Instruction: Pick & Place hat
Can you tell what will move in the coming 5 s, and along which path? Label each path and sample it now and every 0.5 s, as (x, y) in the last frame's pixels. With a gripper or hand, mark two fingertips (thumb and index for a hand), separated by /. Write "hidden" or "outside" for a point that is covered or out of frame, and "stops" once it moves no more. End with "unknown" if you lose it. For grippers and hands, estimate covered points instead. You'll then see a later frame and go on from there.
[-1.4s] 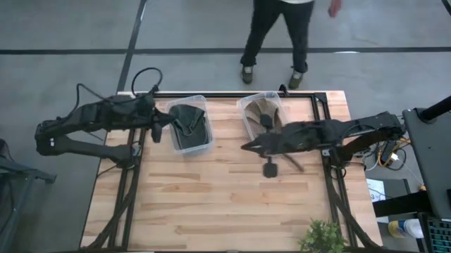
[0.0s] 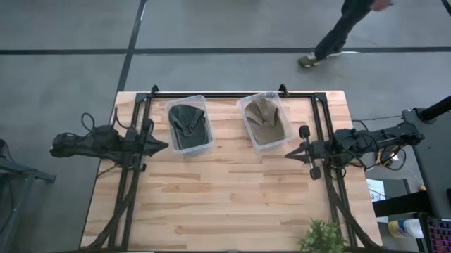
human hand: (372, 7)/(376, 11) (391, 8)/(395, 12) (406, 15)/(409, 19) (401, 17)/(402, 22) (397, 14)/(399, 20) (394, 9)/(395, 14) (419, 13)/(418, 17) outside outside outside (376, 13)/(379, 17)
robot's left gripper: (169, 144)/(169, 144) (165, 146)/(165, 146) (166, 148)/(166, 148) (170, 151)/(170, 151) (177, 154)/(177, 154) stops

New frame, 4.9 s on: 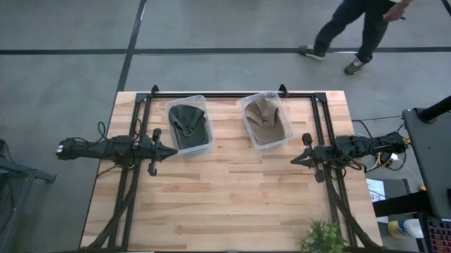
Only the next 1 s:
human hand: (383, 16)/(387, 20) (346, 1)/(350, 4) (318, 3)/(321, 6)

